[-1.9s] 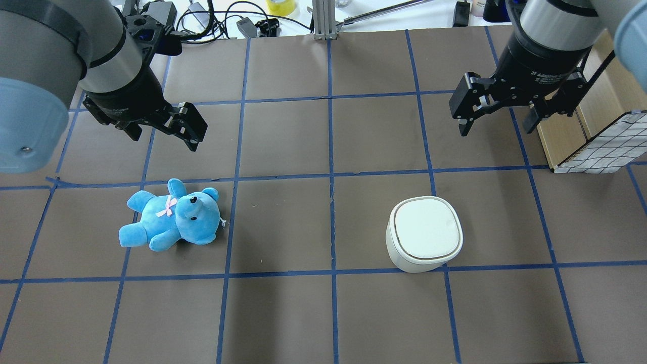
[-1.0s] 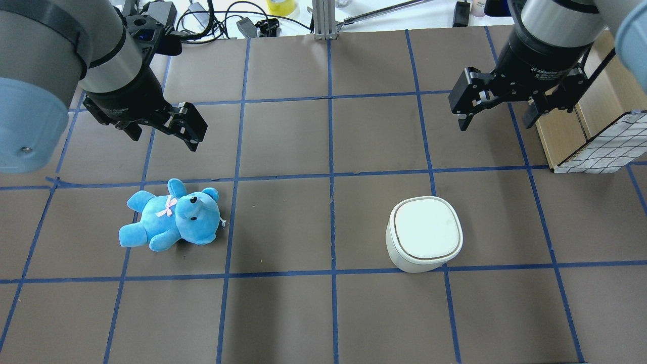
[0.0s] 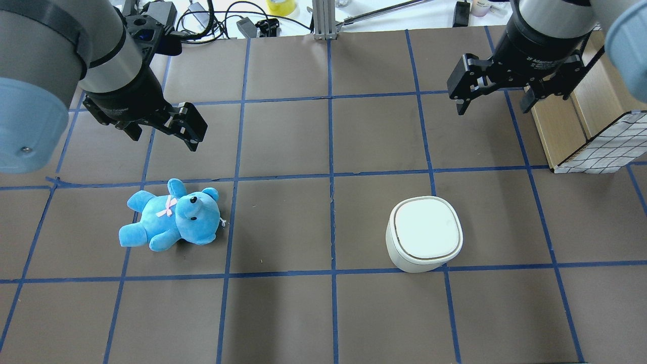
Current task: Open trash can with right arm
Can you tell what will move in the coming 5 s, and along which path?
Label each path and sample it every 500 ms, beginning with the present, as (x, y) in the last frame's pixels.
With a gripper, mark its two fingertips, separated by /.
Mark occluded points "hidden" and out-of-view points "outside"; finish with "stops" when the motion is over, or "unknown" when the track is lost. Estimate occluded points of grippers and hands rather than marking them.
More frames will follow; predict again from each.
robot's right gripper: (461, 110)/(520, 109) (460, 108)/(519, 106) (461, 103)/(519, 101) (462, 108)/(521, 107) (464, 125)/(523, 123) (465, 134)/(524, 133) (480, 160)/(505, 160) (491, 185)/(491, 185) (470, 203)/(471, 203) (460, 217)/(461, 217) (457, 221)/(457, 221)

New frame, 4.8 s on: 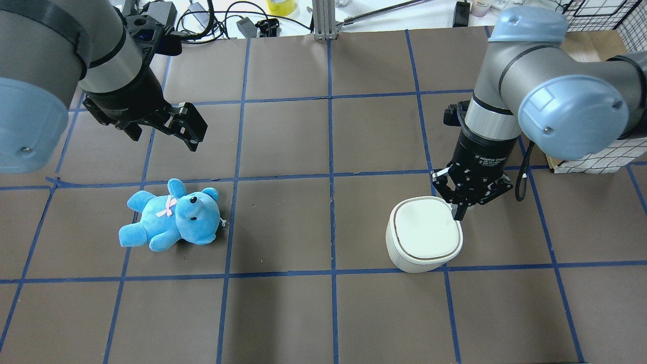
robot's right gripper: (457, 218)/(458, 218) (455, 225)/(455, 225) (453, 230)/(453, 230) (452, 236)/(452, 236) (451, 235)/(451, 235) (453, 230)/(453, 230) (455, 189)/(469, 191) (456, 124)/(512, 129) (470, 92)/(532, 95) stops

